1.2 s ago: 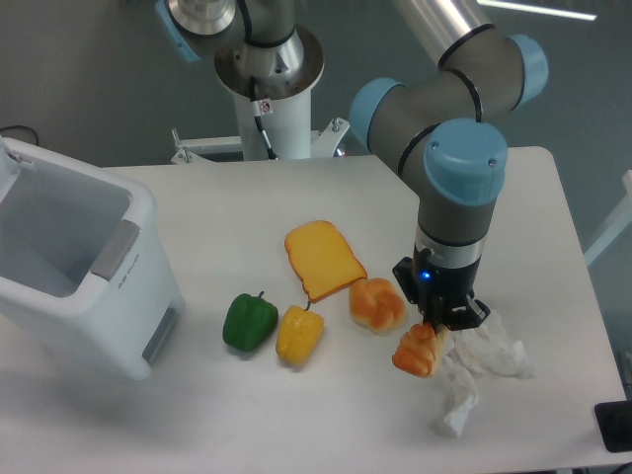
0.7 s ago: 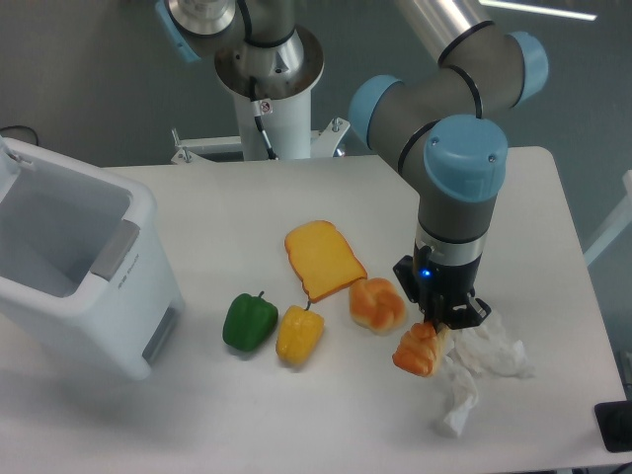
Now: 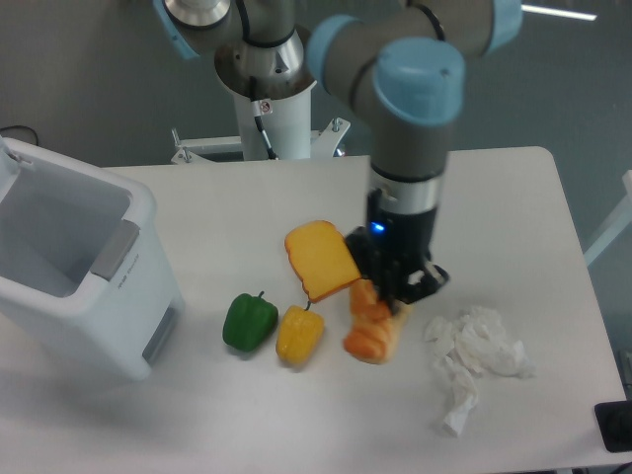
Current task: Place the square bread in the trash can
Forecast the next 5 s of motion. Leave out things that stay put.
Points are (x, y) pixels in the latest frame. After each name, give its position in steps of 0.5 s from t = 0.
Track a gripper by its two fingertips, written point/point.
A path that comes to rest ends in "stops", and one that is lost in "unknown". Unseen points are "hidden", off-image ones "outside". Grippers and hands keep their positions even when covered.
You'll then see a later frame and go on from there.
ridged golden square bread: (375, 334) (262, 315) (141, 272) (60, 233) (28, 202) (30, 205) (31, 206) (31, 202) (30, 192) (30, 184) hidden
gripper: (398, 311)/(391, 306) (279, 295)/(270, 290) (163, 248)/(154, 243) (86, 226)/(64, 208) (83, 225)/(38, 186) (90, 237)/(44, 199) (92, 221)/(47, 183) (92, 222)/(49, 184) (91, 217)/(48, 179) (92, 198)/(50, 159) (84, 200)/(40, 161)

